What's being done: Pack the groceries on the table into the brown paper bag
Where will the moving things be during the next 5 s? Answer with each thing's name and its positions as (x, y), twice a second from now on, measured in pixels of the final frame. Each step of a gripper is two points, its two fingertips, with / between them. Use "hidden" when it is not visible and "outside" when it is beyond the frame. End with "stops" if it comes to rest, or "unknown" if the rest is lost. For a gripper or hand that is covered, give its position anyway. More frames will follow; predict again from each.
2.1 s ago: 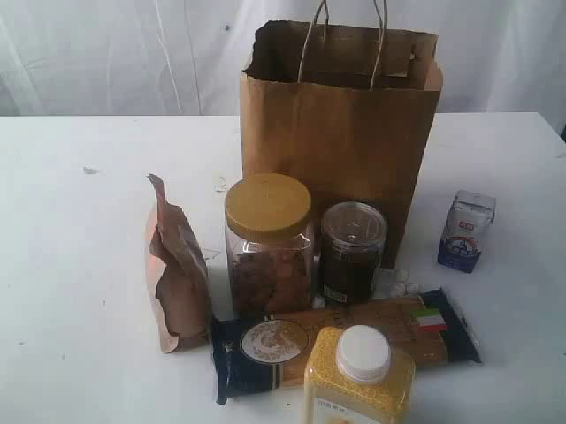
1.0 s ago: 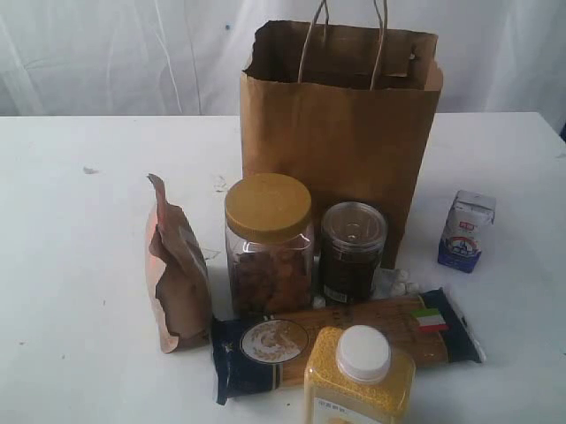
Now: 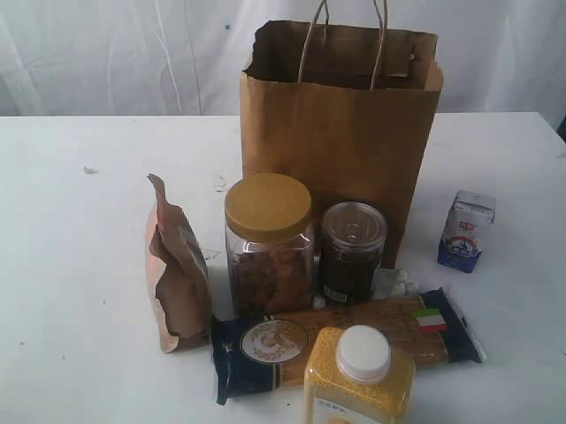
robot's right gripper: outside outside outside (527, 300)/(527, 300) (520, 233)/(520, 233) (450, 186)/(496, 172) (430, 189)/(486, 172) (441, 191)/(498, 179) (436, 213)/(491, 201) (441, 216)/(487, 207) (445, 210)/(493, 201)

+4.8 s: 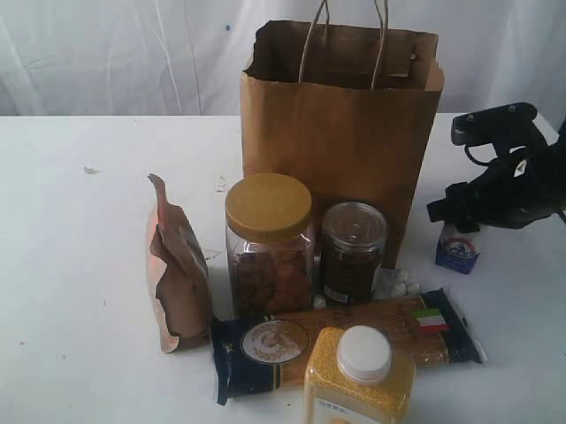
small blue and white milk carton: (463, 234) (471, 202) (511, 160) (518, 158) (495, 1) (455, 23) (415, 45) (375, 67) (375, 89) hidden hidden
brown paper bag with handles: (337, 141) (337, 141) (337, 141) (337, 141) (337, 141) (335, 141) (333, 141) (331, 140) (330, 140) (328, 140) (325, 140)
robot's right gripper: (441, 217)/(487, 208) (451, 177)/(502, 170) (498, 126)/(559, 118) (496, 104)/(559, 104) outside outside outside (347, 26)/(391, 28) (348, 48)/(391, 44) (347, 52)/(397, 46) (342, 66)/(391, 61)

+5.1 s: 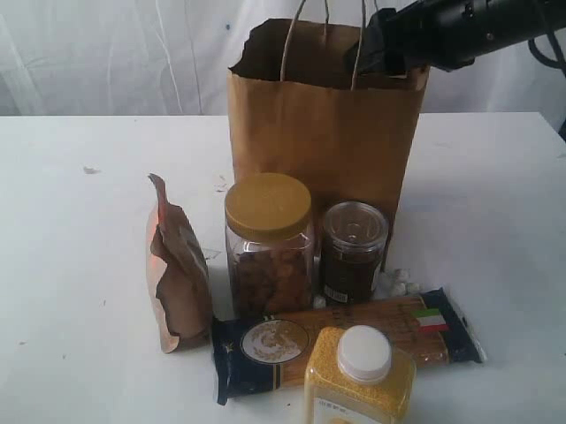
robot's right gripper: (343, 62)/(392, 58) outside outside (459, 8)/outside (460, 164)/(461, 164) (500, 181)/(500, 180) (528, 311)/(528, 310) (421, 378)/(421, 378) (364, 381)/(407, 293) (348, 404)/(377, 302) (336, 404)/(365, 310)

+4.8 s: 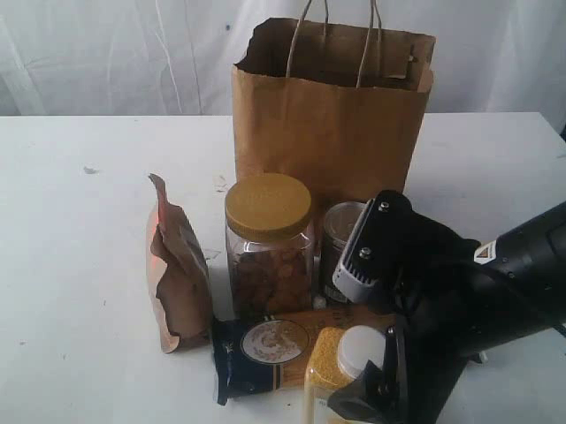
yellow grain bottle with white cap: (359, 387) (359, 387) (359, 387) (366, 385) (376, 383) (392, 395) (366, 352) (435, 55) (400, 26) (371, 5) (385, 3)
robot's right gripper: (338, 409)/(366, 312) (335, 410)/(364, 317) (338, 411)/(363, 327) (343, 399)/(359, 343) (345, 394)/(362, 339) (372, 417)/(395, 359) (347, 354)/(382, 312) (402, 31)/(463, 1) outside outside outside

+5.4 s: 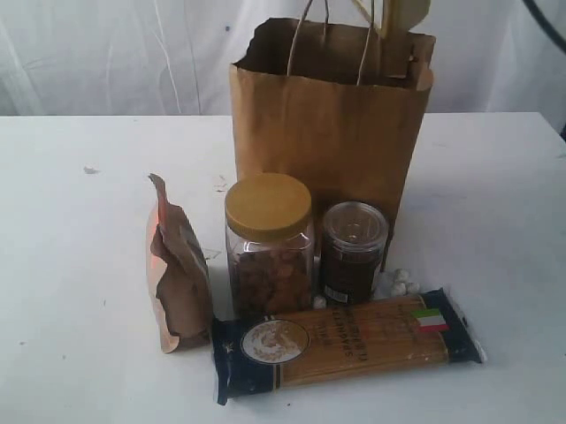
yellow grain bottle with white cap: (396, 2) (389, 21) (383, 39) (376, 58) (371, 67) (364, 78) hidden hidden hidden hidden hidden
brown paper bag with handles: (327, 139) (326, 139) (324, 139) (323, 140) (321, 140) (317, 136) (313, 129) stops
robot's right gripper: outside outside outside (336, 24)/(388, 12) (323, 22)/(376, 14) (309, 26)/(373, 18) (330, 46)/(395, 38) outside outside outside outside

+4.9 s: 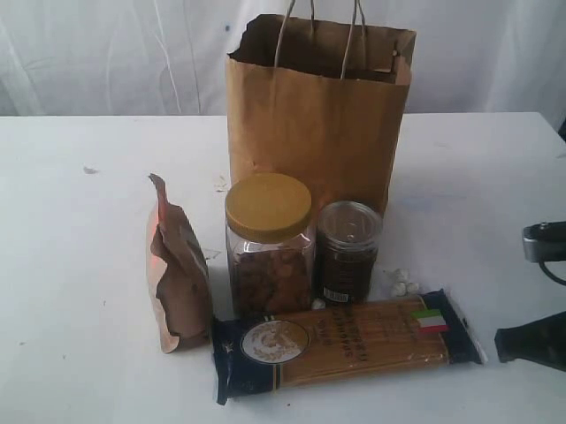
robot's right gripper: outside (562, 349)/(562, 349) outside outside outside outside outside outside stops

